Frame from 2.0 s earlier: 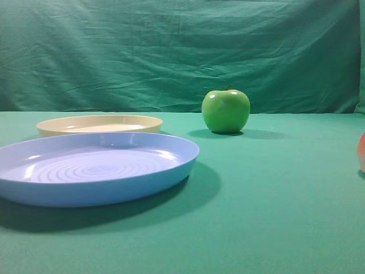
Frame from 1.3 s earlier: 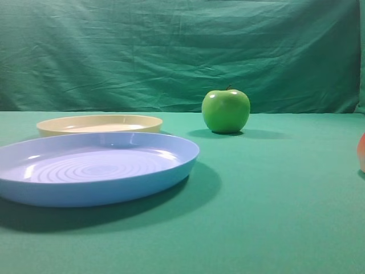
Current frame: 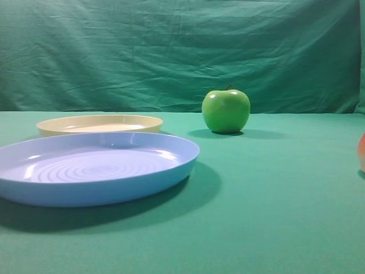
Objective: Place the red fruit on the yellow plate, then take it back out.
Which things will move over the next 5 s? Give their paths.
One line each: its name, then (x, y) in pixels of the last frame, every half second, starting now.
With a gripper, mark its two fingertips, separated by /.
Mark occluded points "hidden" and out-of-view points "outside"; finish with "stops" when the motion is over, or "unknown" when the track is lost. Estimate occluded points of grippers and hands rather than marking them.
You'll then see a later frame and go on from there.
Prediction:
red fruit: (363, 152) (363, 152) (363, 152) (363, 152) (363, 152) hidden (205, 8) (154, 48) (120, 99) (113, 112) (110, 118)
black robot gripper: outside outside outside outside (355, 155)/(364, 146) (351, 148)/(353, 138) (235, 57)/(260, 48) (132, 52)/(166, 44) (106, 87)/(140, 83) (107, 70)/(147, 72) outside

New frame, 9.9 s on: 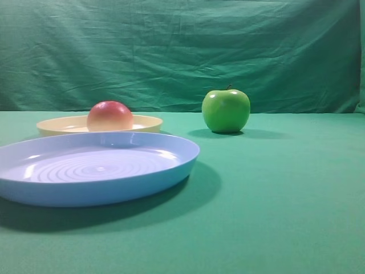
black robot gripper: outside outside (190, 23)/(274, 2) (154, 40)/(218, 25) (115, 75)/(173, 66) (86, 108)/(137, 104) (93, 130)/(137, 122) outside outside outside outside

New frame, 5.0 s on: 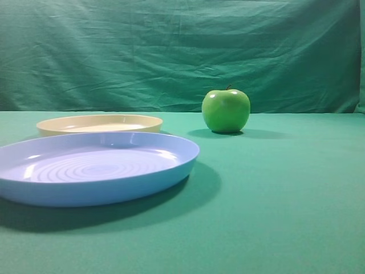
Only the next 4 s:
black robot gripper: outside (363, 155)/(364, 146) (360, 95)/(364, 88) outside outside outside outside outside outside

